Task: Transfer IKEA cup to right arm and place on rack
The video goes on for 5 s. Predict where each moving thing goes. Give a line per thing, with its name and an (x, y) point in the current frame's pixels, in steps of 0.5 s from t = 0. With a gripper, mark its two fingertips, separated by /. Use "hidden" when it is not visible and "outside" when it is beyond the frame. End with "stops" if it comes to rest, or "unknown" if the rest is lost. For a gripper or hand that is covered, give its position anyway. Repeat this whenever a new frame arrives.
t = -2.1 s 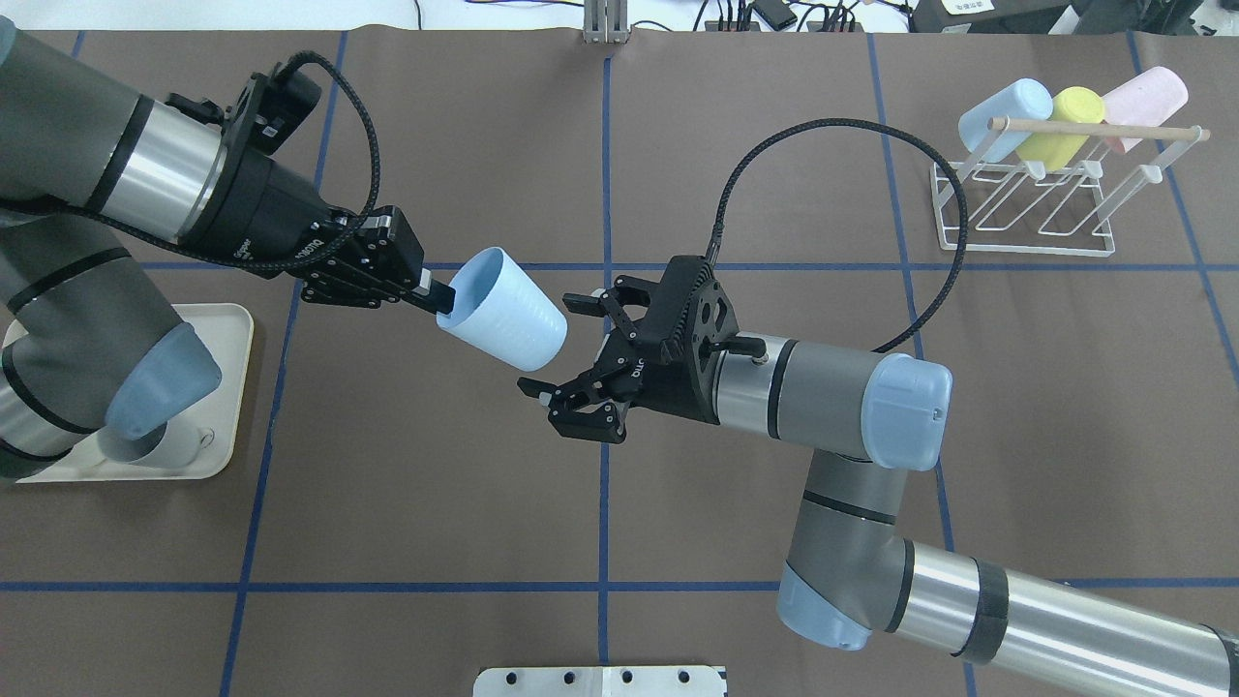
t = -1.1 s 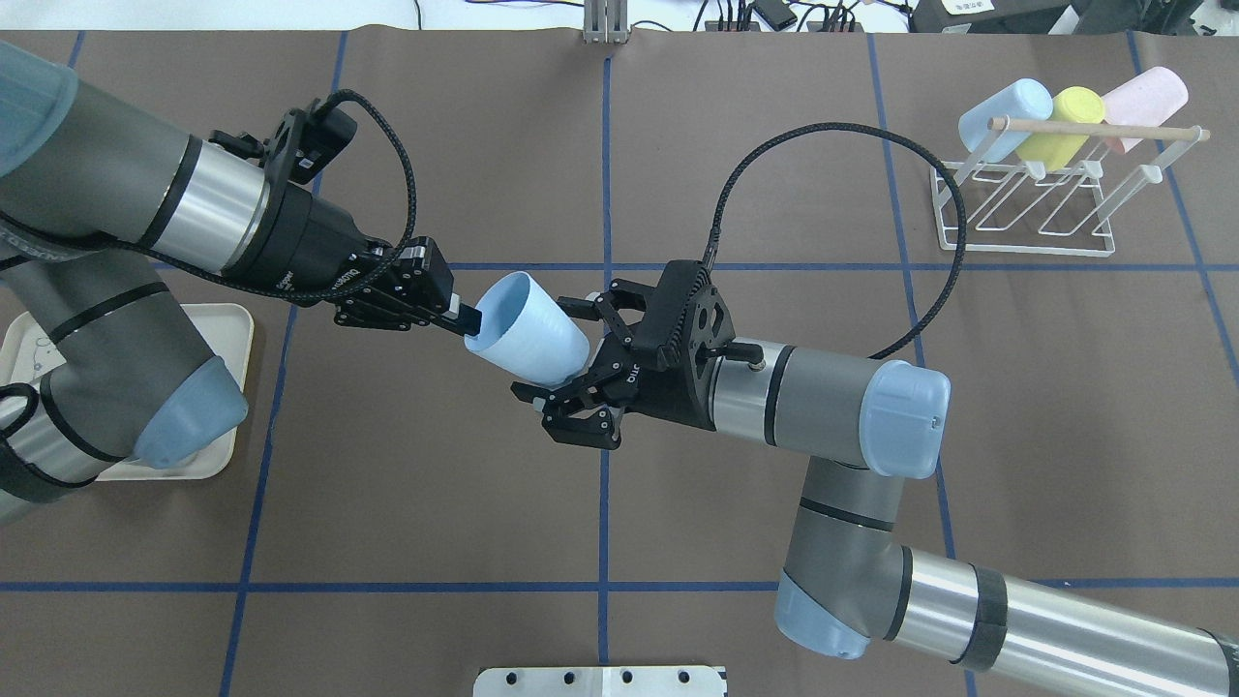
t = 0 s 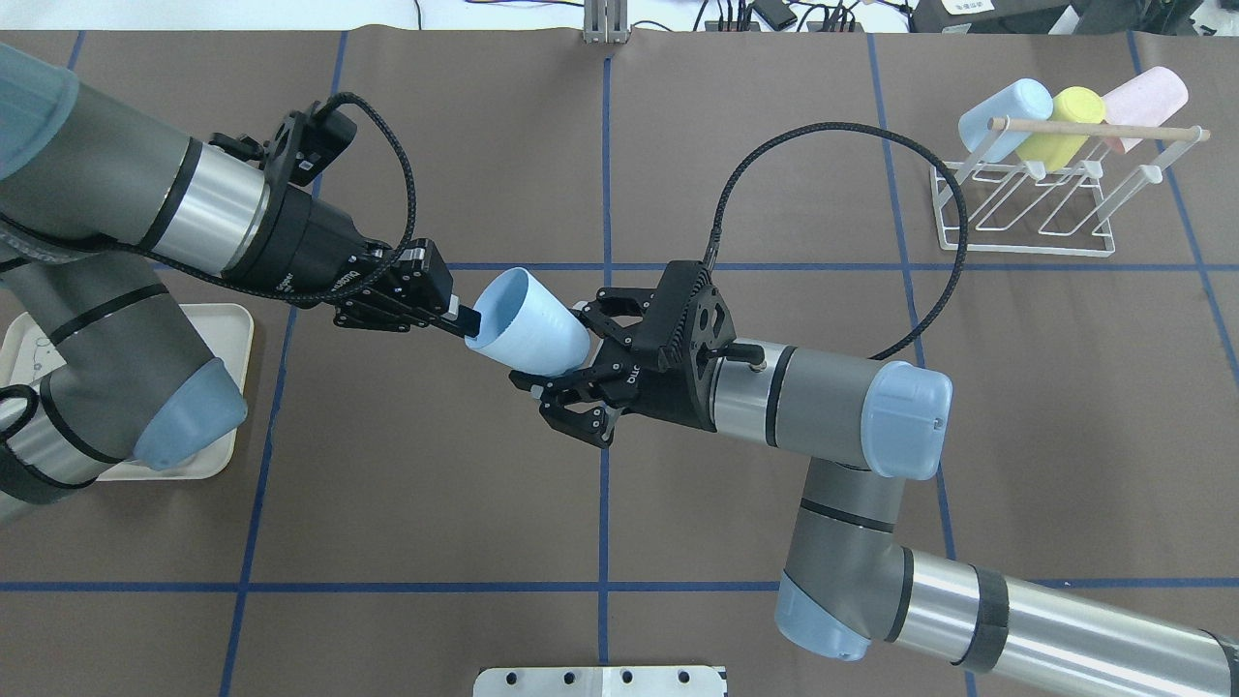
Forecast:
light blue cup: (527, 325) (528, 328) (532, 328) (589, 282) (664, 219) (818, 130) hidden hidden (1067, 112) (1075, 133) (1072, 127)
robot's left gripper: (475, 326)/(476, 326) (475, 327)/(478, 325) (443, 322)/(485, 302) (374, 273)/(435, 244) (248, 218)/(325, 220) outside/(68, 179) outside outside stops
robot's right gripper: (514, 376)/(547, 317) (513, 377)/(543, 320) (517, 378)/(547, 321) (557, 347)/(583, 292) (662, 270)/(677, 213) (843, 161)/(841, 95) (1004, 117)/(965, 62) (1078, 129)/(1027, 84) (1107, 125)/(1056, 80) (1109, 146)/(1064, 104) (1107, 140)/(1064, 99)

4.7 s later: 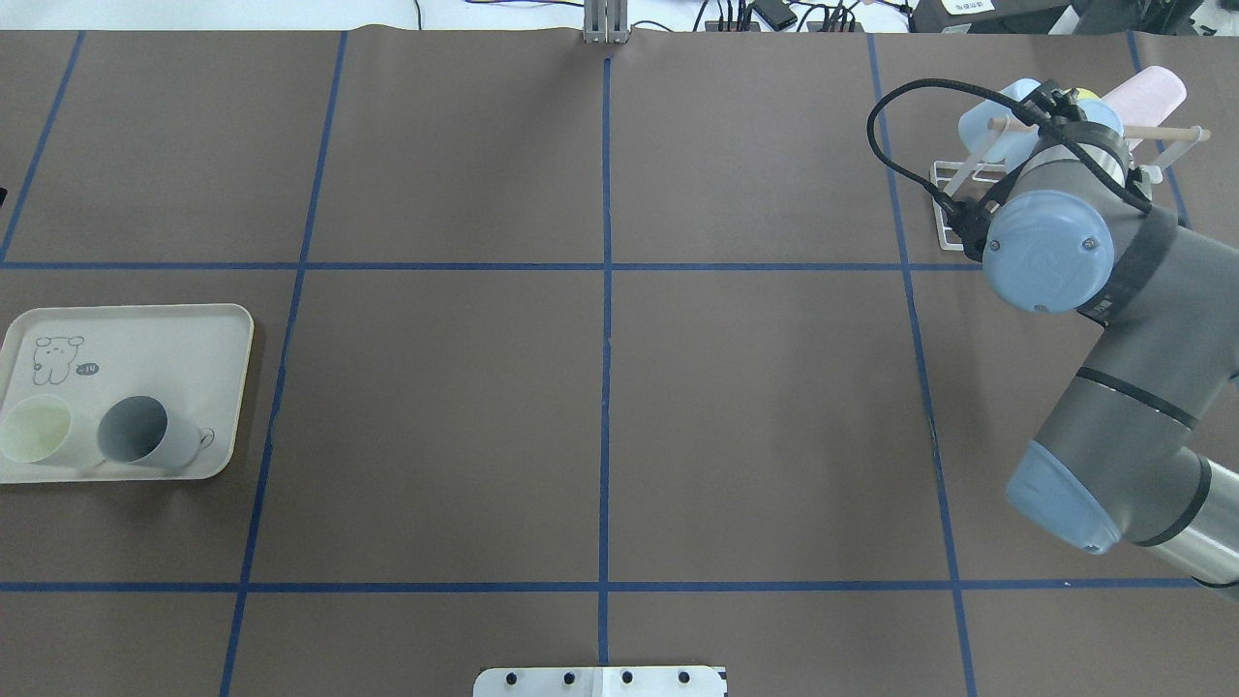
light blue cup: (1076, 132) (1071, 126) (1071, 126) (1062, 135) (1054, 145) (1046, 154) (1019, 181) (1016, 190) hidden (1018, 192) hidden
robot's right gripper: (1111, 145)/(1067, 102) (1104, 136)/(1061, 96) (1103, 136)/(1061, 97) (1101, 142)/(1059, 104) (1088, 150)/(1046, 113) (1081, 158)/(1039, 121) (1082, 164)/(1036, 125) (1078, 165)/(1029, 122) (1035, 140)/(990, 92) (969, 170)/(952, 105) (864, 223)/(887, 149)

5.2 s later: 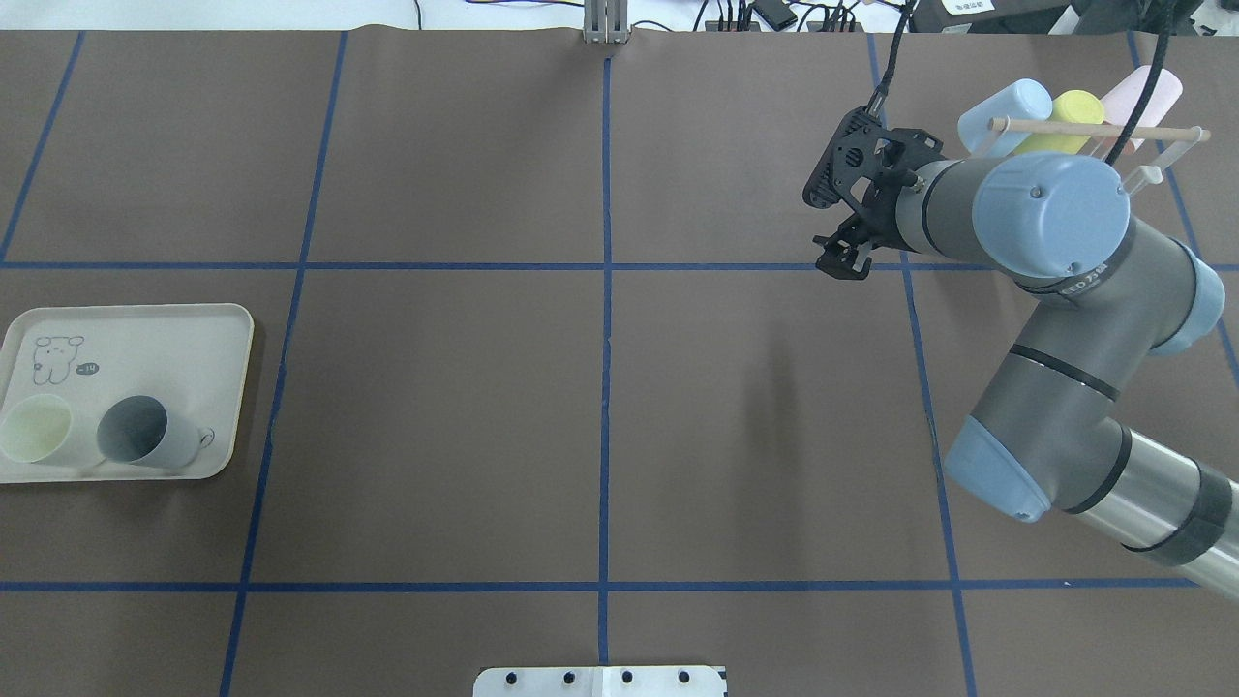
cream white cup: (50, 432) (50, 432) (50, 432) (50, 432) (50, 432) (50, 432) (53, 431) (55, 422) (79, 385) (161, 311) (244, 236)
robot's left gripper: outside outside outside outside/(17, 401) outside/(44, 404) (19, 410)/(59, 417) (22, 413)/(46, 417) (25, 413)/(33, 414) outside outside (129, 200)/(130, 199)
robot's right gripper: (820, 242)/(860, 171) (777, 278)/(824, 215) (773, 297)/(819, 235) (775, 299)/(821, 238) (776, 299)/(822, 238) (777, 300)/(823, 239) (777, 301)/(822, 240) (774, 304)/(820, 242) (758, 313)/(802, 251) (712, 328)/(753, 262) (667, 346)/(704, 281)

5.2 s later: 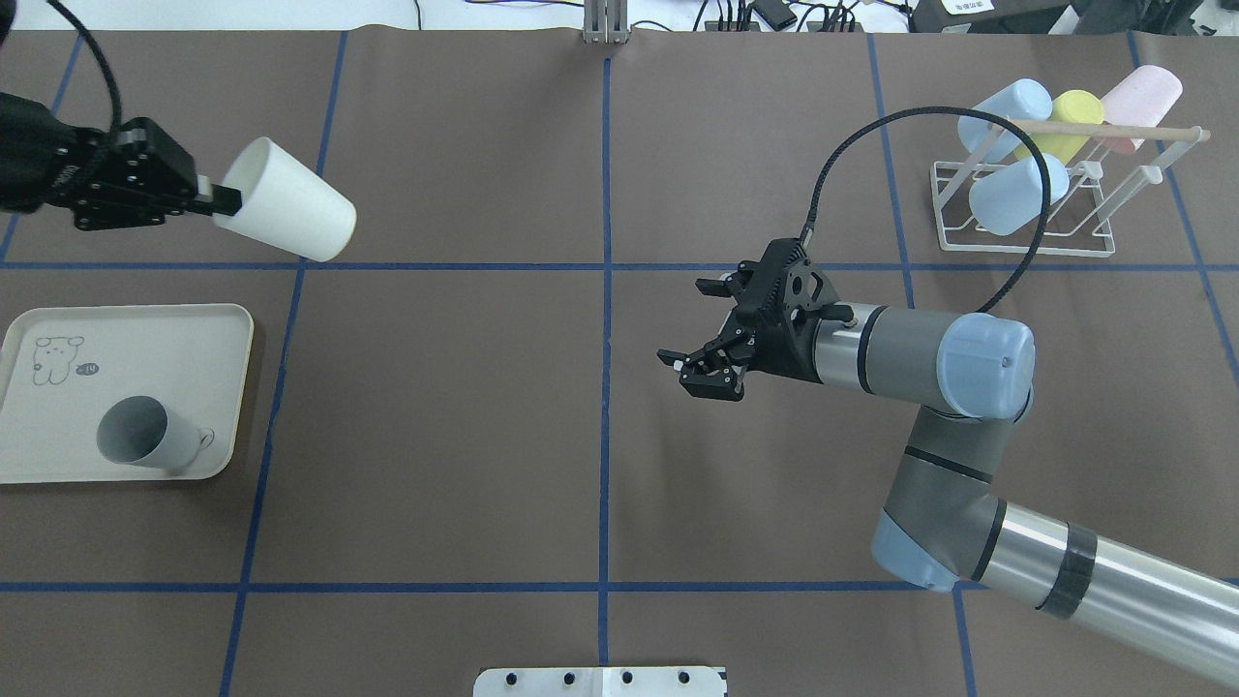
cream white cup: (285, 199) (443, 244) (560, 289) (568, 307) (573, 322) (575, 331) (579, 339) stops
robot's left gripper: (246, 207)/(247, 206) (472, 266)/(474, 265) (512, 295)/(514, 294) (526, 323)/(527, 321) (528, 328)/(530, 327) (531, 337)/(532, 336) (535, 346)/(537, 345) stops
robot's right gripper: (662, 354)/(697, 290) (649, 359)/(684, 294) (599, 368)/(634, 298) (579, 384)/(613, 312) (574, 393)/(607, 317) (573, 396)/(604, 316) (571, 396)/(601, 315) (569, 395)/(597, 319) (569, 393)/(595, 323) (571, 395)/(596, 326) (573, 390)/(593, 333)

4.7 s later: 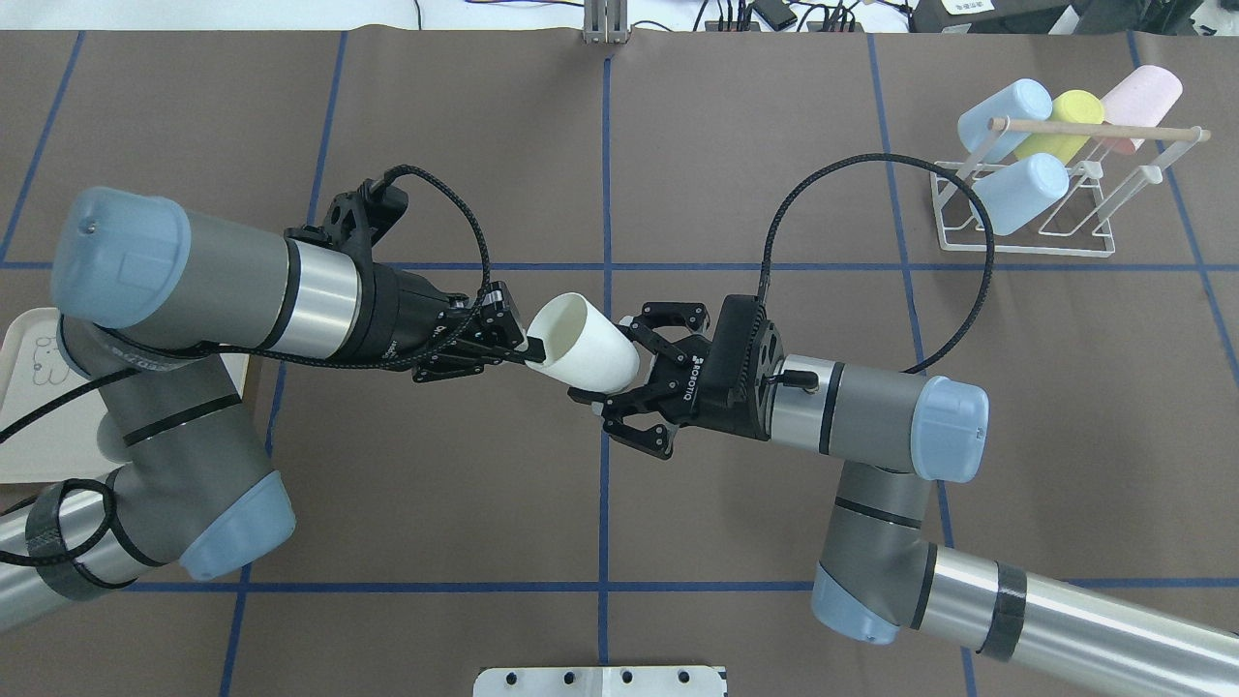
cream white cup: (585, 345) (586, 345) (599, 344) (658, 300) (774, 244) (891, 176) (1009, 133) (1108, 153) (1142, 156) stops
robot's left gripper: (539, 351)/(541, 350) (533, 351)/(546, 342) (464, 332)/(521, 292) (347, 305)/(423, 287) (159, 265)/(242, 271) (10, 216)/(97, 240) outside/(33, 237) stops
robot's right gripper: (572, 392)/(594, 330) (573, 390)/(593, 333) (590, 385)/(611, 329) (648, 338)/(667, 285) (779, 274)/(794, 222) (899, 200)/(902, 142) (1048, 135)/(1023, 86) (1161, 137)/(1118, 100) (1208, 133)/(1156, 104) (1197, 140)/(1147, 113) (1179, 143)/(1130, 117)

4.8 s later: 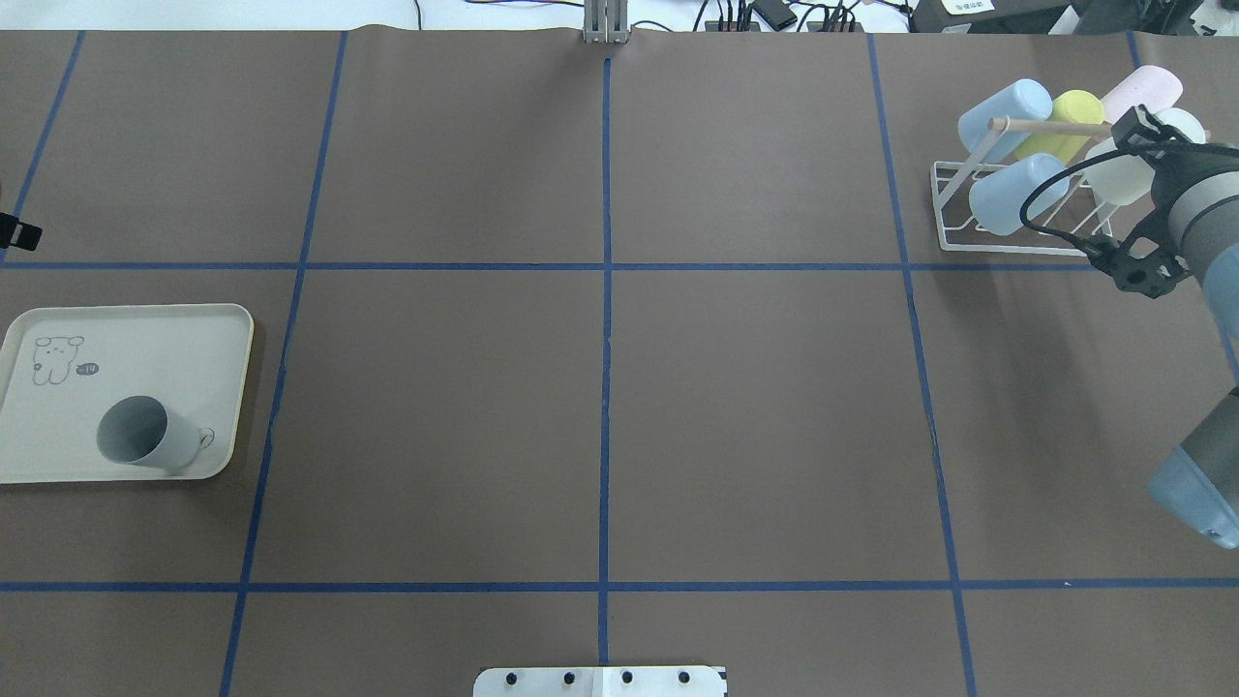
cream white cup: (1142, 159) (1130, 163) (1124, 169) (1120, 173) (1115, 176) (1111, 178) (1106, 179) (1103, 182) (1099, 185) (1085, 197) hidden
robot's right gripper: (1185, 142)/(1136, 116) (1173, 145)/(1124, 120) (1168, 151)/(1118, 127) (1168, 156)/(1117, 133) (1163, 162)/(1112, 140) (1147, 162)/(1097, 140) (1142, 162)/(1092, 140) (1141, 163)/(1091, 142) (1141, 166)/(1087, 144) (1143, 167)/(1086, 143) (1117, 148)/(1063, 118)

